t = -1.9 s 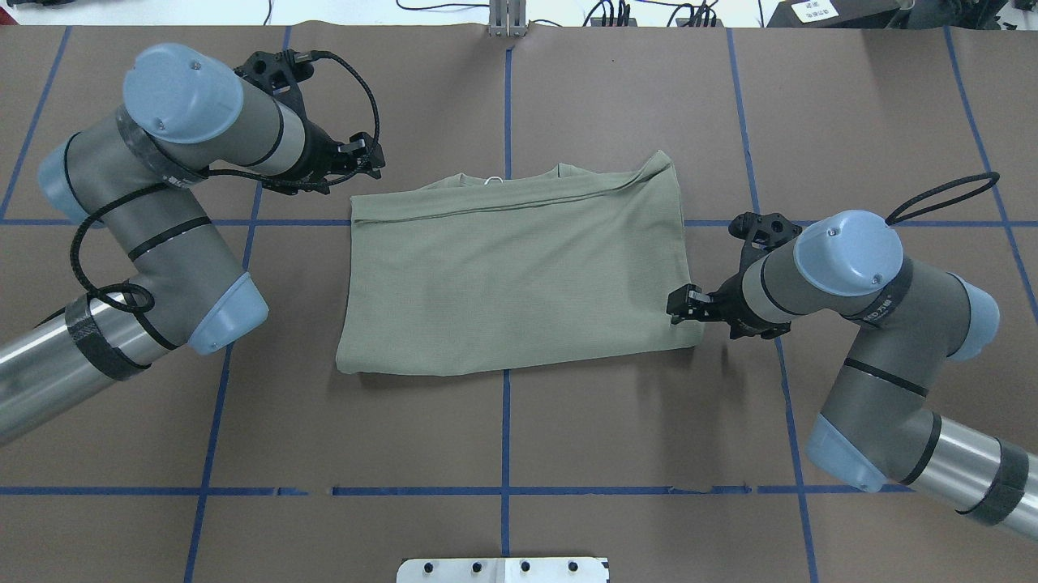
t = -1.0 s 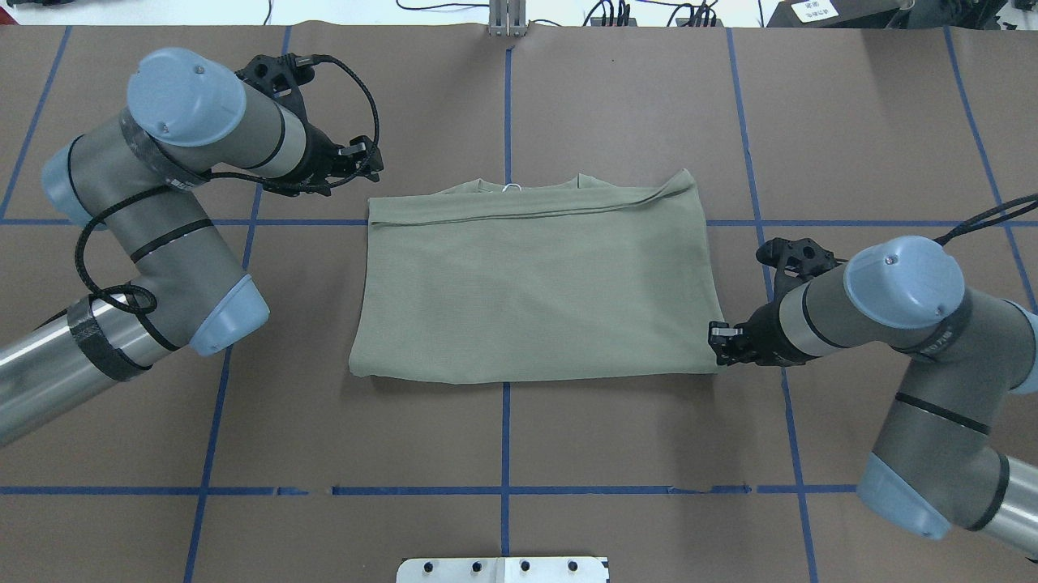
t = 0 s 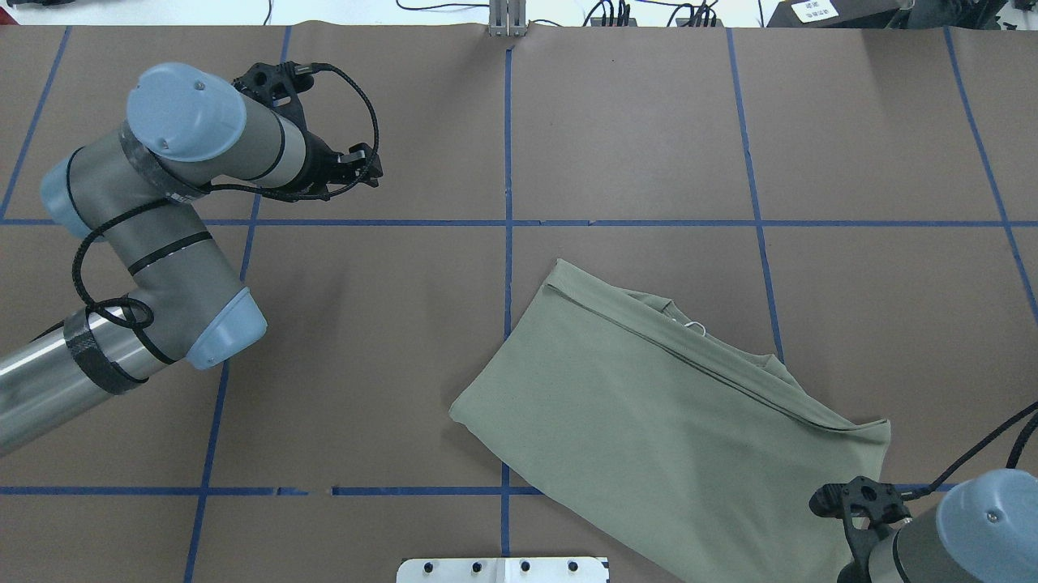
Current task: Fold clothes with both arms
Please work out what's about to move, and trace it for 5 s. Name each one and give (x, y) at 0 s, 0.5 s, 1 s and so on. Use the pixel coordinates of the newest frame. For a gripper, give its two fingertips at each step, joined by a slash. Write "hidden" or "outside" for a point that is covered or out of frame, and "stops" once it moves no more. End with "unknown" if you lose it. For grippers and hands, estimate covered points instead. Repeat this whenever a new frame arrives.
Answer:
olive green shirt: (678, 428) (678, 428) (678, 428) (678, 428) (678, 428) (665, 420) (627, 398) (588, 370) (557, 325) (539, 296) (536, 286)
robot's left gripper: (330, 193)/(375, 181) (359, 243)/(406, 231) (417, 386)/(476, 364) (438, 451)/(497, 427) (448, 443)/(503, 420) (475, 429)/(487, 424) (447, 343)/(451, 341) (434, 255)/(437, 253) (435, 175)/(439, 174) (458, 128)/(461, 127) (434, 115)/(468, 106)
robot's right gripper: outside outside (724, 419)/(789, 439) (713, 374)/(776, 397) (714, 372)/(776, 395) (715, 371)/(778, 394) (717, 367)/(779, 390) (719, 358)/(781, 382) (720, 352)/(781, 376) (715, 343)/(776, 367) (699, 326)/(759, 349)

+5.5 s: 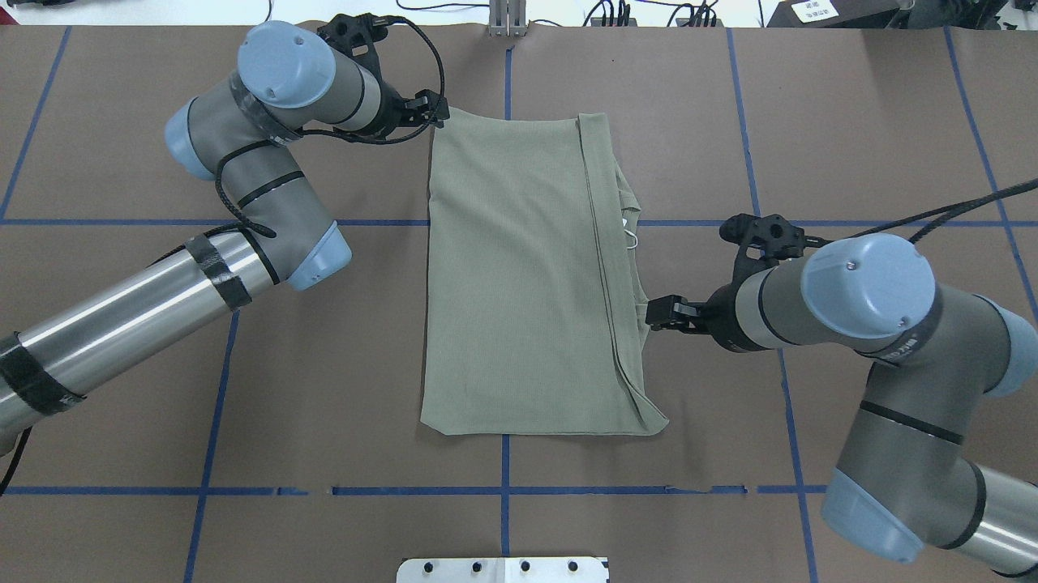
robot's left gripper: (384, 135)/(438, 123) (333, 154)/(391, 147) (326, 159)/(385, 153) (328, 162)/(387, 155) stops
robot's right gripper: (657, 323)/(719, 337) (596, 331)/(659, 330) (601, 358)/(662, 350) (612, 367)/(672, 356) (619, 365)/(678, 355) (626, 359)/(684, 347) (621, 367)/(679, 355) (619, 375)/(677, 362) (627, 370)/(685, 357) (665, 362)/(724, 349) (676, 343)/(736, 330)

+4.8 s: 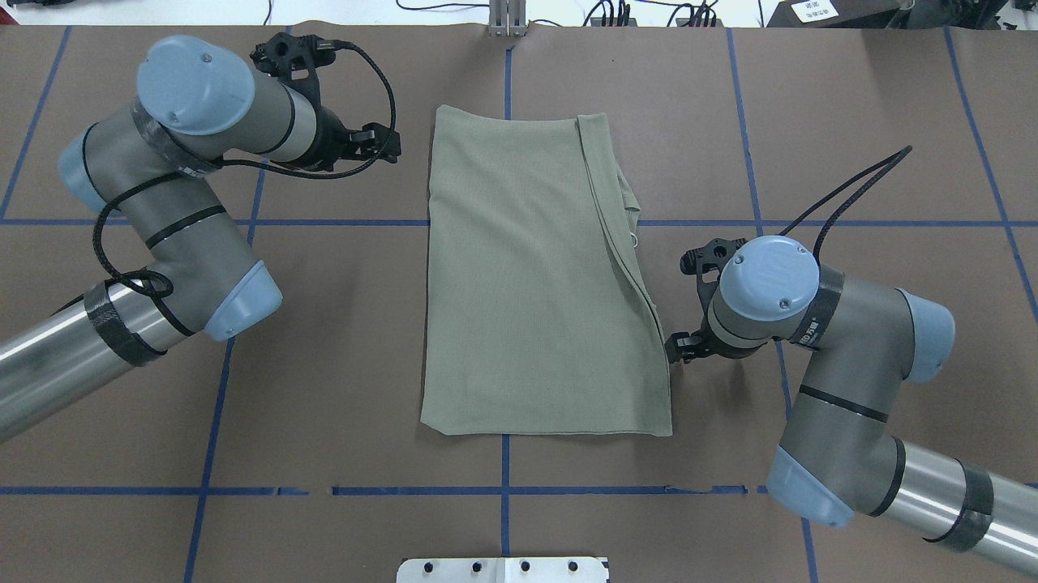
robot's right gripper: (686, 357)/(745, 344) (642, 312)/(702, 301) (614, 276)/(670, 262) (617, 273)/(671, 257) (626, 264)/(680, 248) (646, 255)/(701, 240) (652, 244)/(707, 229) (615, 223)/(670, 208) (602, 202)/(655, 187) (610, 198)/(662, 183) (633, 184)/(685, 168)

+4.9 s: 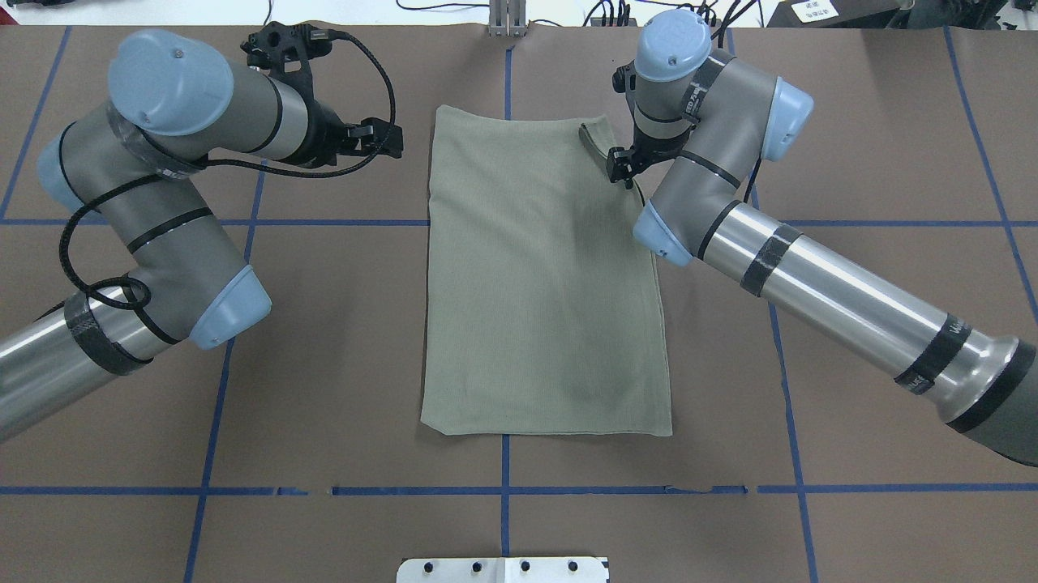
robot's left gripper: (339, 157)/(398, 150) (339, 157)/(399, 150) (335, 155)/(394, 150) (333, 154)/(392, 148) (333, 154)/(393, 149) (334, 155)/(394, 150) (373, 253)/(431, 239) (418, 390)/(475, 368) (424, 413)/(482, 391) (417, 414)/(473, 393) (417, 413)/(468, 394)
robot's right gripper: (630, 184)/(682, 169) (650, 172)/(702, 157) (621, 158)/(673, 142) (595, 151)/(645, 133) (621, 134)/(672, 117) (654, 107)/(706, 90) (647, 148)/(704, 132) (666, 237)/(731, 227) (664, 263)/(730, 256) stops

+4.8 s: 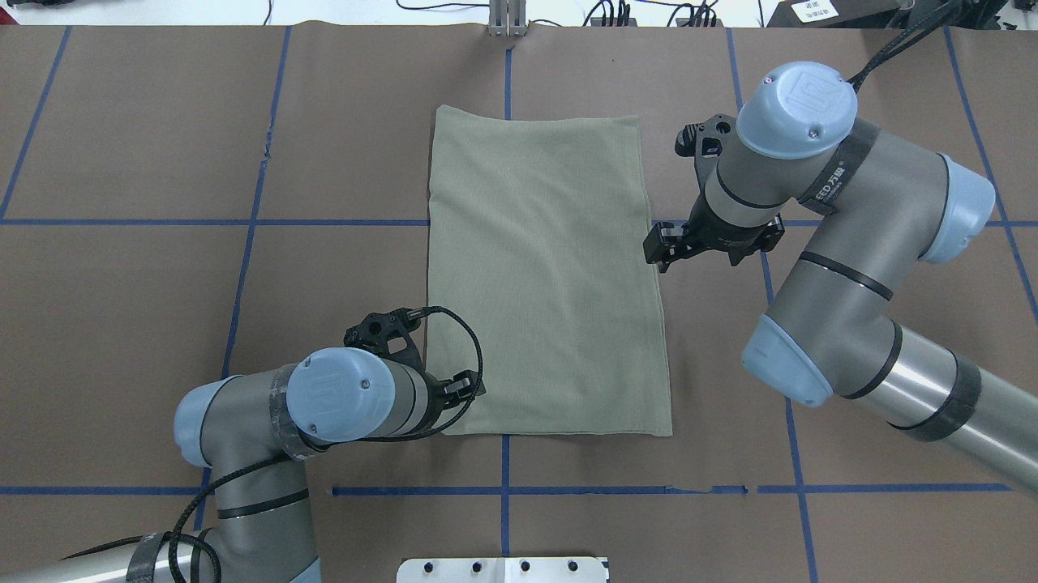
robot's left gripper: (416, 413)/(470, 393) (428, 409)/(460, 398) (444, 405)/(449, 403) (449, 406)/(454, 404) (451, 408)/(455, 406) (452, 408)/(457, 406) (453, 408)/(458, 406) (454, 408)/(459, 407) (456, 408)/(461, 406) (459, 408)/(464, 406) (462, 419)/(467, 417)
robot's right gripper: (663, 267)/(728, 260) (662, 269)/(727, 261) (658, 272)/(723, 266) (619, 320)/(686, 323) (605, 375)/(667, 393) (600, 404)/(659, 432) (581, 405)/(637, 436) (586, 408)/(640, 437) (592, 413)/(631, 435) (604, 414)/(607, 415) (598, 412)/(601, 414)

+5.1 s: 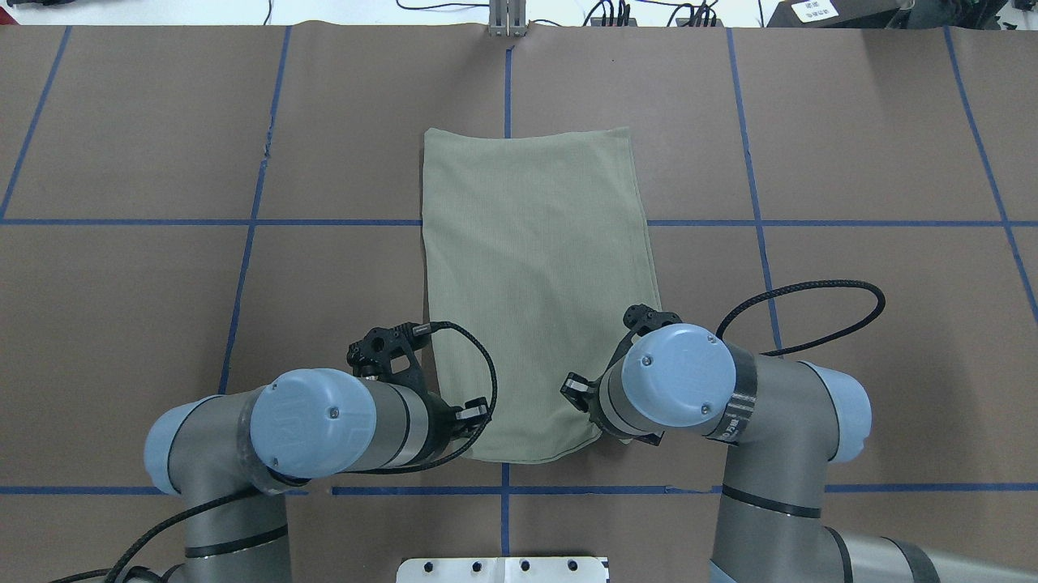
olive green shirt: (537, 295) (524, 355) (521, 340) (520, 320) (519, 305) (518, 290) stops
robot's left gripper: (463, 428)/(468, 426) (428, 487)/(433, 485) (431, 484)/(437, 482) (429, 345)/(435, 343) (433, 291)/(439, 289) (436, 262)/(442, 259) (379, 186)/(419, 167) (339, 179)/(397, 160) (281, 183)/(342, 172) (269, 188)/(330, 177) (273, 188)/(334, 176)
robot's right gripper: (596, 415)/(599, 417) (578, 473)/(582, 475) (584, 465)/(587, 466) (586, 379)/(589, 381) (573, 308)/(576, 310) (558, 238)/(561, 240) (567, 199)/(596, 220) (541, 210)/(593, 240) (507, 283)/(565, 294) (497, 270)/(554, 269) (517, 225)/(572, 224)

